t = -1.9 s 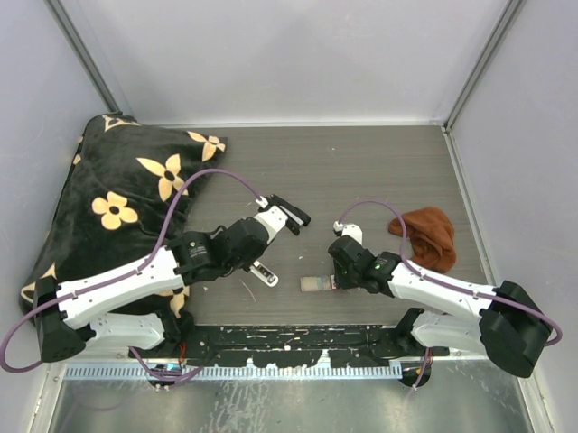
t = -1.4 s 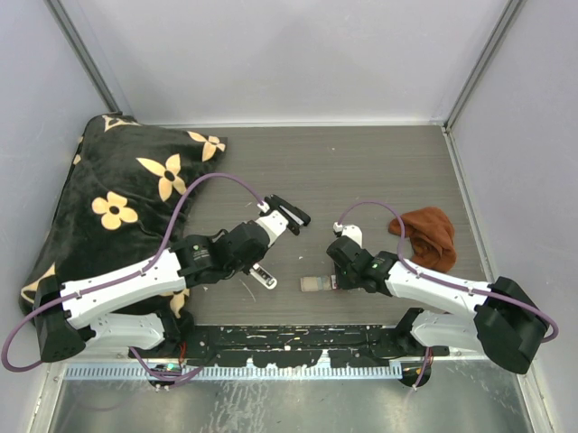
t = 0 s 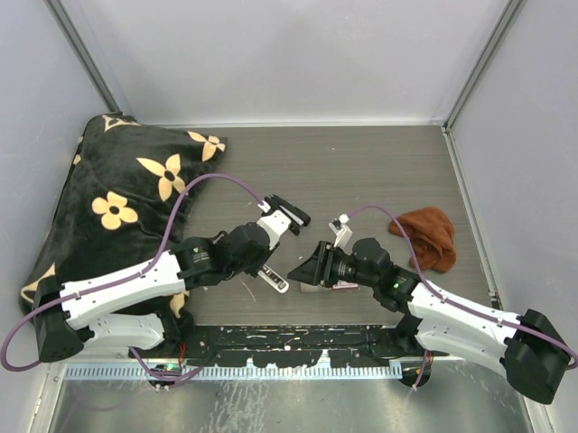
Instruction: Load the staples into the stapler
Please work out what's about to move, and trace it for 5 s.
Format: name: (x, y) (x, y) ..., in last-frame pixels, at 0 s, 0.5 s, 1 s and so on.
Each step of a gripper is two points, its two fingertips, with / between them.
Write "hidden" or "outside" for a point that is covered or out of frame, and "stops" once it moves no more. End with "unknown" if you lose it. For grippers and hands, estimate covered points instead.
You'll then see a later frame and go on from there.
robot's left gripper: (259, 250)/(265, 256) (259, 250)/(266, 256) (260, 249)/(267, 255) (259, 251)/(266, 256) (260, 253)/(267, 257) (261, 260)/(268, 264) (258, 261)/(275, 271) (249, 259)/(263, 266) (247, 260)/(256, 264) (254, 267)/(259, 268) (249, 261)/(255, 263)
robot's right gripper: (288, 276)/(297, 276) (290, 282)/(295, 284) (288, 283)/(292, 285) (286, 281)/(289, 283) (286, 284)/(287, 285) (289, 288)/(290, 289) (289, 288)/(290, 289) (292, 288)/(293, 289) (293, 288)/(294, 289) (295, 290)/(296, 291) (291, 286)/(292, 286)

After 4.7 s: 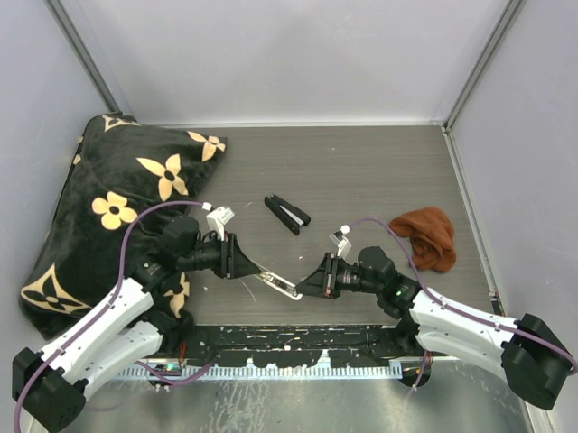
white stapler: (275, 281) (271, 279) (270, 280) (268, 281) (267, 278) (267, 281) stops
robot's right gripper: (295, 289)/(296, 289) (287, 286)/(289, 286) (287, 287)/(292, 287) (285, 287)/(289, 287) (289, 287)/(297, 284) (292, 281)/(303, 272) (326, 273)/(343, 270) (339, 283)/(350, 281) (336, 281)/(345, 280) (338, 281)/(344, 280) (331, 277)/(336, 276)

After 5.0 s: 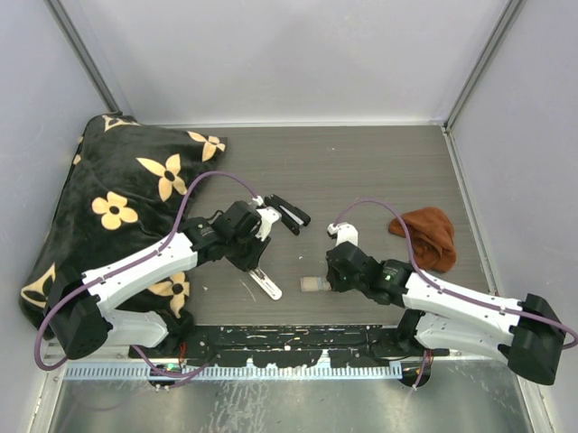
white stapler: (264, 282) (267, 288) (270, 290) stops
robot's right gripper: (328, 278)/(333, 277) (292, 298)/(295, 295) (277, 299)/(280, 296) (282, 298)/(286, 295) (282, 299)/(286, 296) (282, 300)/(285, 296) (279, 300)/(283, 296) (282, 299)/(286, 296) (287, 303)/(291, 300) stops

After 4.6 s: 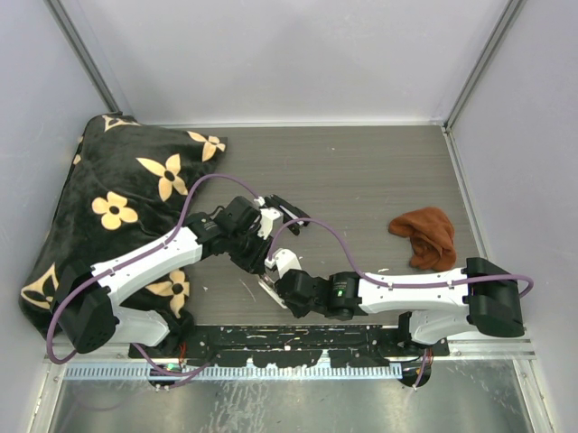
robot's right gripper: (287, 303)/(291, 300) (288, 303)/(292, 299) (287, 301)/(291, 298) (285, 299)/(289, 296) (284, 298)/(288, 295) (281, 296)/(289, 289) (284, 290)/(288, 287) (285, 298)/(287, 297) (285, 301)/(286, 299) (284, 301)/(285, 300) (288, 297)/(292, 294)

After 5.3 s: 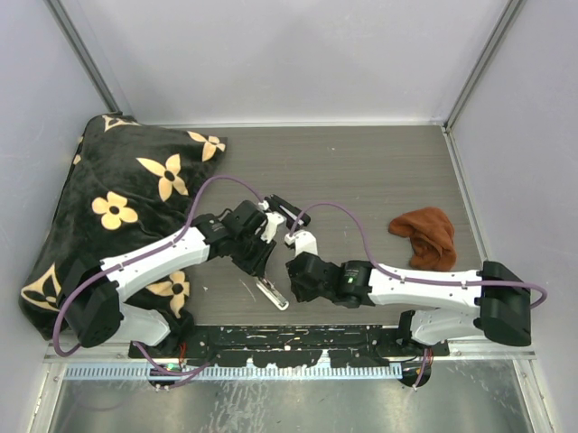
white stapler: (271, 292) (270, 291) (269, 287) (263, 276) (255, 259) (233, 240) (222, 234) (226, 238) (226, 238) (229, 240) (244, 251)
small strip of staples: (276, 294) (277, 293) (276, 285) (272, 272) (272, 263) hidden hidden hidden hidden hidden hidden
robot's left gripper: (256, 269)/(262, 274) (252, 270)/(259, 275) (256, 271)/(263, 276) (245, 255)/(252, 261) (247, 246)/(253, 252) (197, 222)/(206, 225) (203, 226)/(212, 229) (206, 228)/(214, 231) (206, 228)/(215, 231) (208, 229)/(216, 232) (231, 241)/(238, 245)
robot's right gripper: (293, 288)/(300, 284) (309, 277)/(318, 274) (314, 273)/(324, 270) (303, 270)/(325, 265) (288, 268)/(307, 265) (279, 257)/(295, 253) (267, 255)/(282, 251) (272, 260)/(282, 258) (279, 265)/(286, 264) (283, 263)/(288, 262) (325, 272)/(329, 271)

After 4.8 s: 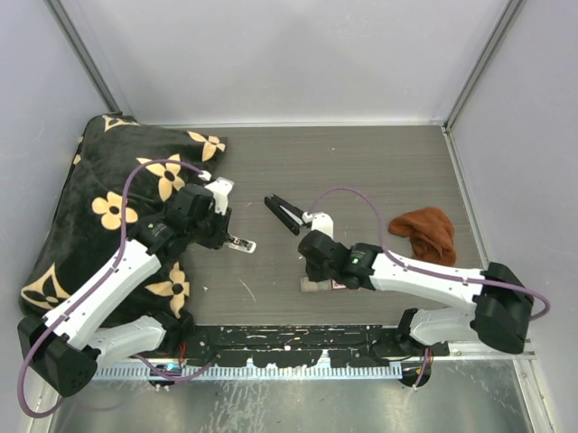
white stapler: (237, 243) (251, 258) (251, 258) (251, 258) (251, 258) (251, 258) (251, 258) (251, 261) (253, 272) (256, 275) (260, 276)
robot's left gripper: (220, 233)/(227, 237) (234, 245)/(241, 249) (235, 245)/(242, 250) (235, 244)/(242, 249) (235, 244)/(242, 248) (235, 244)/(242, 248) (235, 244)/(242, 248) (235, 245)/(242, 250) (235, 254)/(242, 259) (239, 259)/(249, 267) (237, 255)/(263, 277)
robot's right gripper: (308, 270)/(313, 268) (342, 281)/(347, 280) (348, 290)/(352, 289) (356, 308)/(361, 306) (353, 310)/(358, 307) (331, 300)/(346, 293) (345, 311)/(353, 308) (346, 310)/(352, 308) (350, 310)/(351, 310) (344, 296)/(344, 296) (327, 270)/(327, 270)

